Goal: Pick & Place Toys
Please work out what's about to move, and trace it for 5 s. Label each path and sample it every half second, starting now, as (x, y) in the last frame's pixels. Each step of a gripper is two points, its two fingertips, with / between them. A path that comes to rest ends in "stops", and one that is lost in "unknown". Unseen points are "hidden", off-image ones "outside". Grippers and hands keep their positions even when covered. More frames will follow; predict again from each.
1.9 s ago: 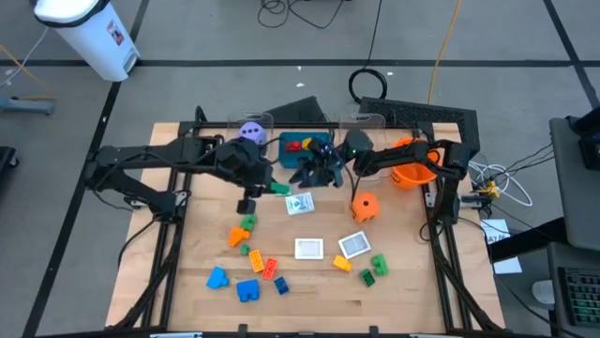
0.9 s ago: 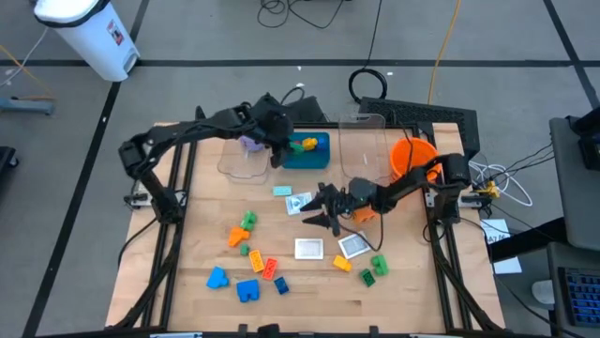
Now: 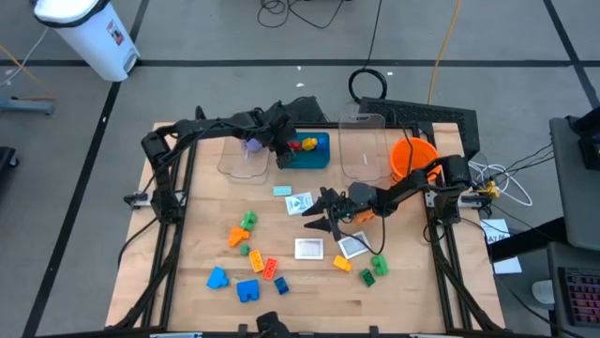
robot's left gripper: (290, 149)/(292, 155) (288, 132)/(294, 144) (271, 111)/(275, 124) (263, 155)/(265, 165) (262, 205)/(261, 214) (253, 222)/(252, 233) (252, 227)/(250, 240) (254, 220)/(253, 233) (257, 207)/(258, 219) (258, 212)/(258, 223) (258, 213)/(258, 223)
robot's right gripper: (304, 225)/(301, 215) (304, 226)/(302, 216) (304, 228)/(302, 218) (303, 227)/(302, 217) (304, 227)/(302, 217) (302, 227)/(302, 215) (301, 227)/(304, 217) (317, 215)/(322, 208) (314, 247)/(314, 240) (304, 246)/(305, 233) (304, 250)/(305, 228)

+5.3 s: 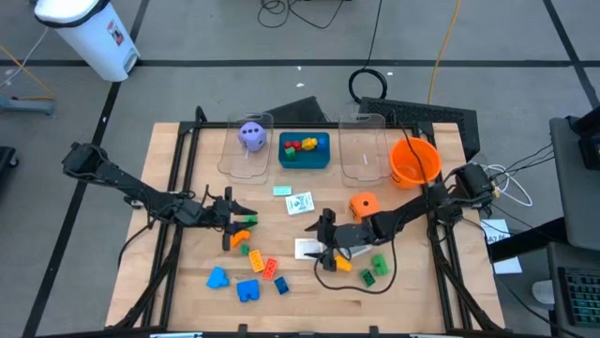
white card box: (308, 249) (308, 249) (308, 249) (308, 249) (308, 248) (307, 249) (303, 243) (313, 199) (334, 150) (341, 146) (349, 141)
robot's left gripper: (258, 214)/(258, 223) (258, 212)/(258, 222) (258, 210)/(258, 221) (258, 210)/(258, 221) (258, 210)/(258, 221) (258, 210)/(258, 221) (258, 210)/(258, 221) (258, 210)/(258, 221) (258, 210)/(258, 221) (258, 208)/(259, 219) (259, 199)/(261, 209)
robot's right gripper: (304, 253)/(305, 231) (306, 257)/(307, 235) (310, 258)/(311, 236) (314, 259)/(315, 238) (315, 258)/(316, 237) (316, 257)/(316, 238) (310, 252)/(309, 232) (317, 209)/(321, 189) (336, 161)/(346, 145) (354, 142)/(365, 128) (358, 143)/(368, 130)

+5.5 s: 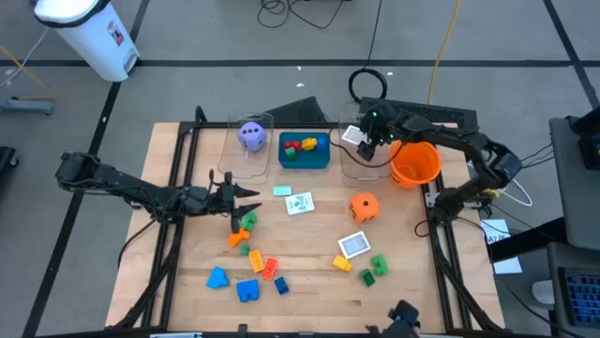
robot's left gripper: (260, 193)/(262, 204) (260, 193)/(262, 203) (260, 193)/(262, 203) (259, 193)/(261, 203) (259, 193)/(261, 203) (259, 193)/(261, 203) (259, 190)/(261, 200) (253, 168)/(258, 177) (259, 167)/(262, 178) (263, 208)/(260, 219) (252, 219)/(253, 229)
robot's right gripper: (358, 145)/(366, 132) (358, 143)/(366, 131) (357, 145)/(366, 133) (359, 148)/(367, 136) (359, 149)/(367, 137) (358, 149)/(367, 135) (344, 136)/(352, 120) (323, 136)/(331, 119) (312, 190)/(314, 170) (307, 235)/(307, 213) (300, 237)/(300, 217)

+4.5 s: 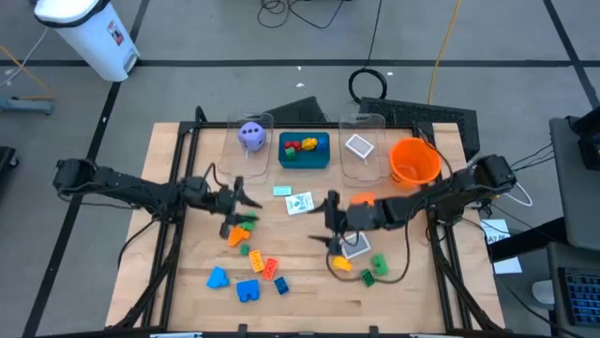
green notched toy block: (248, 222) (248, 222) (248, 222) (249, 220) (250, 219) (250, 214) (260, 215) (271, 214) (286, 208) (294, 205) (296, 204)
robot's left gripper: (263, 208)/(260, 219) (252, 219)/(253, 229) (241, 212)/(246, 218) (244, 219)/(248, 225) (248, 222)/(252, 227) (251, 223)/(252, 223) (261, 226)/(261, 226) (272, 225)/(272, 227) (285, 217)/(285, 219) (297, 215)/(297, 217) (296, 215)/(296, 217)
robot's right gripper: (307, 235)/(307, 213) (300, 237)/(300, 217) (298, 236)/(294, 216) (299, 236)/(295, 215) (299, 236)/(296, 216) (300, 236)/(296, 216) (297, 235)/(294, 216) (290, 226)/(288, 210) (288, 215)/(286, 199) stops

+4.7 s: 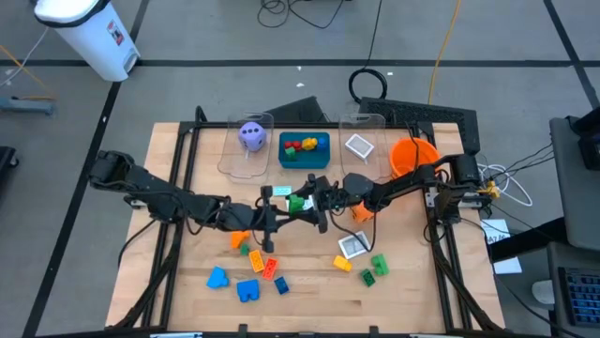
green notched toy block: (296, 204) (296, 204) (296, 202) (296, 198) (298, 178) (302, 147) (308, 149) hidden hidden hidden (316, 157)
robot's left gripper: (296, 215)/(296, 217) (296, 213)/(297, 219) (295, 206)/(296, 219) (267, 205)/(268, 219) (255, 215)/(255, 226) (258, 221)/(257, 232) stops
robot's right gripper: (288, 213)/(285, 198) (288, 210)/(286, 201) (288, 208)/(286, 200) (287, 202)/(287, 195) (282, 184)/(283, 176) (297, 145)/(299, 138) (307, 151)/(309, 144) (312, 157)/(315, 151) (312, 158)/(314, 152) (310, 156)/(313, 146) (305, 158)/(308, 145)

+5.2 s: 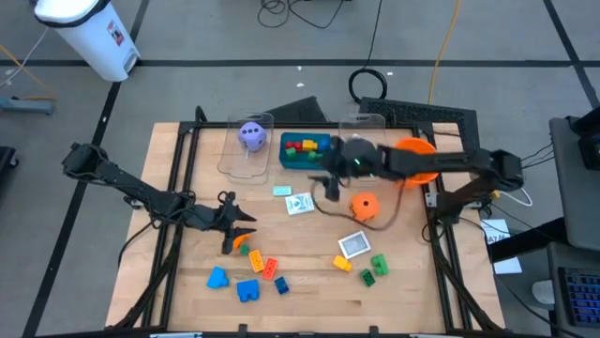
robot's right gripper: (308, 176)/(309, 163) (324, 215)/(323, 200) (330, 207)/(330, 193) (351, 200)/(354, 187) (352, 201)/(354, 188) (352, 201)/(353, 188) (359, 204)/(360, 190) (357, 213)/(359, 190) (361, 217)/(357, 194) (365, 215)/(361, 191) (356, 215)/(356, 191)

